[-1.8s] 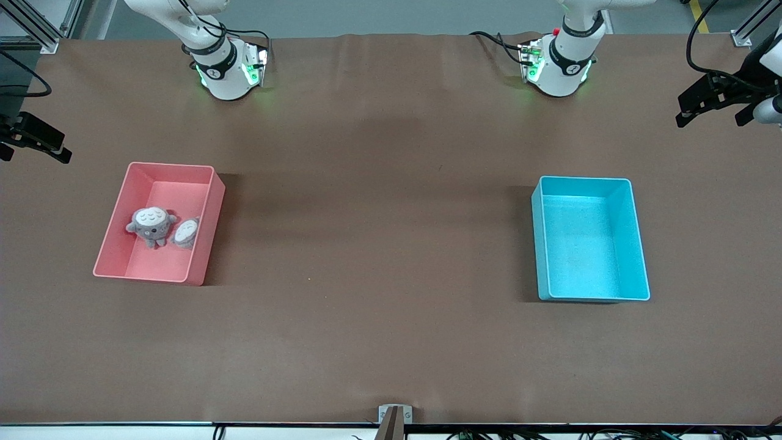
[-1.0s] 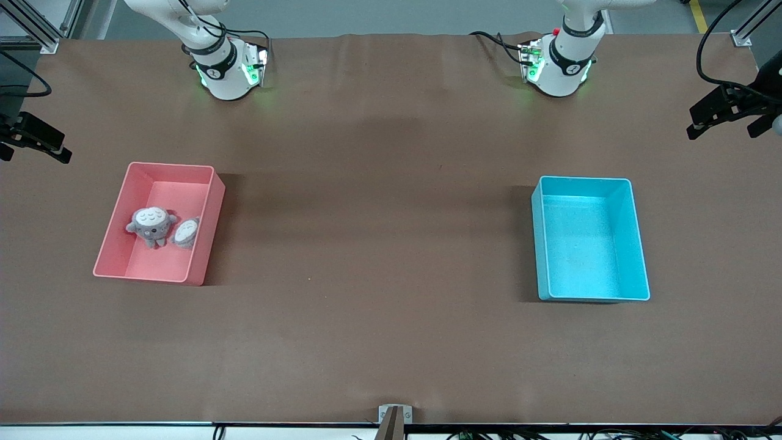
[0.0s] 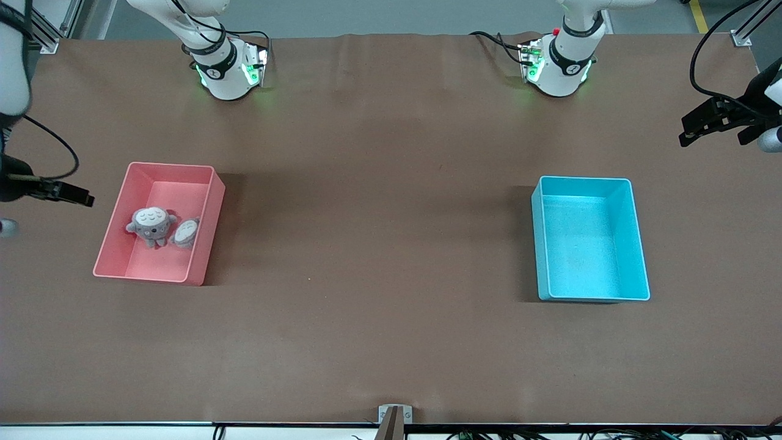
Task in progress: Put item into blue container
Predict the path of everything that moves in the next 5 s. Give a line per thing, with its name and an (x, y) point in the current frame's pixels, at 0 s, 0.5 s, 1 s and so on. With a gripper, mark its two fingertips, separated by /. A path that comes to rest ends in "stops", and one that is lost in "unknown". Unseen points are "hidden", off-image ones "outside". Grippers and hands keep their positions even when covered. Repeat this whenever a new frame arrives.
grey plush toy with white face: (152, 226) (152, 226) (152, 226) (152, 226) (152, 226) (152, 226) (156, 226) (158, 223) (159, 215) (260, 210) (357, 207)
robot's left gripper: (683, 143)/(737, 141) (681, 147)/(734, 145) (669, 167)/(721, 166) (662, 185)/(713, 184) (639, 202)/(686, 203) (619, 206)/(665, 208) (602, 208)/(647, 213) (576, 212)/(621, 219) (548, 210)/(591, 220) (531, 211)/(573, 222) (522, 212)/(564, 223)
robot's right gripper: (48, 195)/(90, 201) (89, 209)/(125, 214) (114, 221)/(147, 225) (128, 220)/(159, 223) (127, 218)/(158, 221) (128, 222)/(158, 225) (141, 221)/(156, 222) (150, 218)/(156, 218) (133, 208)/(140, 209) (247, 185)/(254, 187) (350, 198)/(357, 199)

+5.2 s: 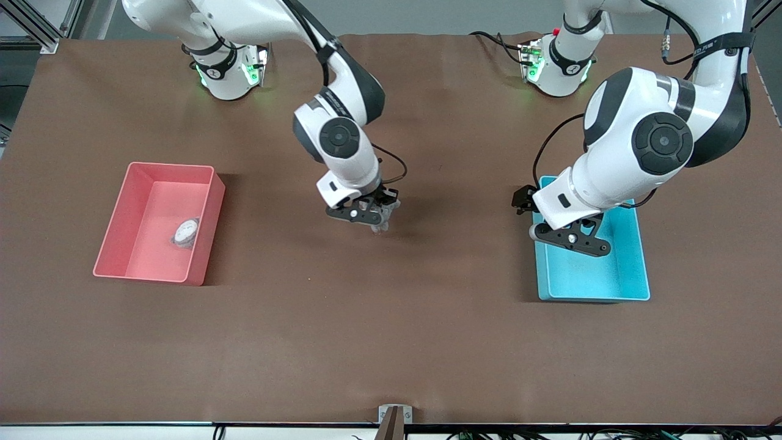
grey plush toy with white face: (382, 211) (393, 211) (395, 210) (395, 210) (395, 210) (395, 210) (395, 210) (395, 210) (395, 210) (395, 211) (398, 217)
robot's left gripper: (520, 211)/(562, 223) (516, 212)/(556, 224) (509, 213)/(550, 226) (505, 216)/(545, 228) (494, 230)/(533, 241) (463, 238)/(500, 248) (419, 222)/(455, 222) (386, 210)/(418, 204) (372, 206)/(403, 199) (380, 209)/(405, 204) (389, 212)/(399, 210)
robot's right gripper: (372, 202)/(379, 203) (390, 202)/(396, 203) (382, 201)/(406, 204) (314, 185)/(352, 188) (185, 206)/(222, 198) (117, 232)/(150, 221) (135, 242)/(167, 233) (148, 247)/(177, 240) (156, 245)/(184, 239) (163, 235)/(189, 231) (168, 235)/(193, 231)

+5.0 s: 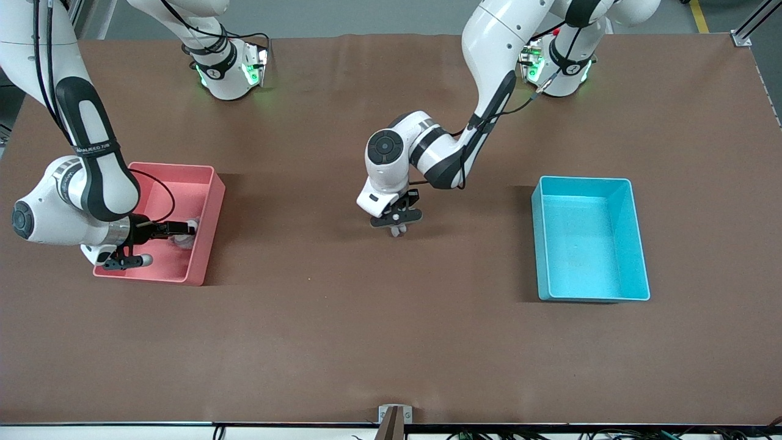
grey plush toy with white face: (395, 215) (431, 238) (528, 252) (574, 253) (568, 256) stops
light grey plush toy: (186, 233) (186, 233) (187, 233) (188, 232) (177, 238) (197, 224) (313, 204) (385, 204) (419, 209) stops
robot's left gripper: (388, 211)/(399, 209) (424, 229)/(434, 228) (524, 247)/(534, 247) (588, 253)/(597, 254) (572, 252)/(605, 254) (623, 257)/(667, 260) (627, 238)/(676, 244) (547, 229)/(593, 227) (473, 228)/(513, 221) (450, 232)/(487, 224) (435, 228)/(470, 218)
robot's right gripper: (167, 235)/(192, 231) (175, 234)/(198, 231) (182, 232)/(201, 230) (192, 229)/(199, 228) (183, 234)/(189, 233) (171, 223)/(179, 222) (313, 190)/(323, 192) (406, 192)/(414, 194) (418, 204)/(425, 206) (407, 196)/(433, 202) (368, 176)/(403, 182)

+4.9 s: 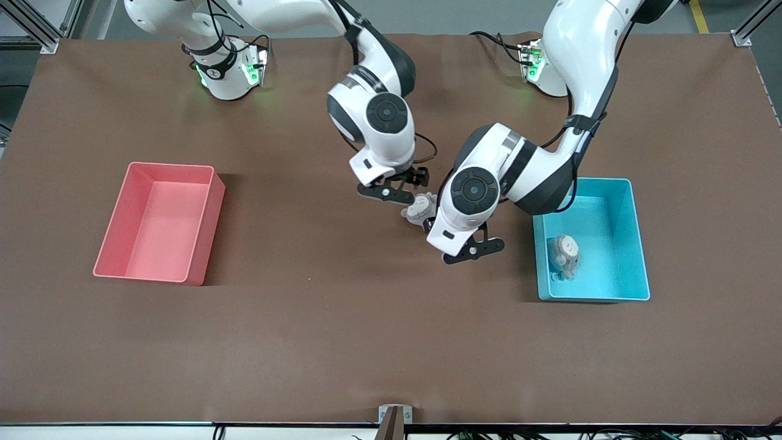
light grey plush toy: (420, 210) hidden hidden hidden hidden hidden hidden (505, 248) (564, 256) (608, 264) (602, 258)
robot's left gripper: (437, 228)/(473, 218) (431, 228)/(465, 218) (412, 224)/(444, 215) (412, 219)/(443, 210) (408, 214)/(437, 205) (412, 210)/(429, 205) (424, 218)/(432, 216) (495, 242)/(502, 242) (571, 255)/(578, 257) (616, 257)/(632, 261) (610, 251)/(649, 260)
robot's right gripper: (381, 179)/(414, 185) (319, 162)/(357, 166) (189, 159)/(231, 156) (99, 178)/(141, 174) (57, 178)/(104, 176) (9, 176)/(63, 175) stops

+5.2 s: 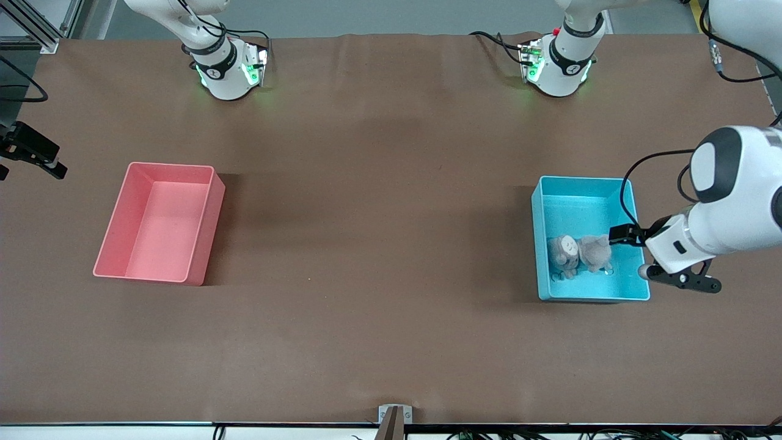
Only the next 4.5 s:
robot's left gripper: (614, 242)/(654, 250) (643, 231)/(688, 239) (669, 236)/(717, 244) (686, 196)/(738, 194) (688, 151)/(743, 145) (688, 140)/(742, 133) (676, 145)/(729, 139) (676, 142)/(726, 137) (665, 141)/(720, 137) (668, 140)/(722, 135)

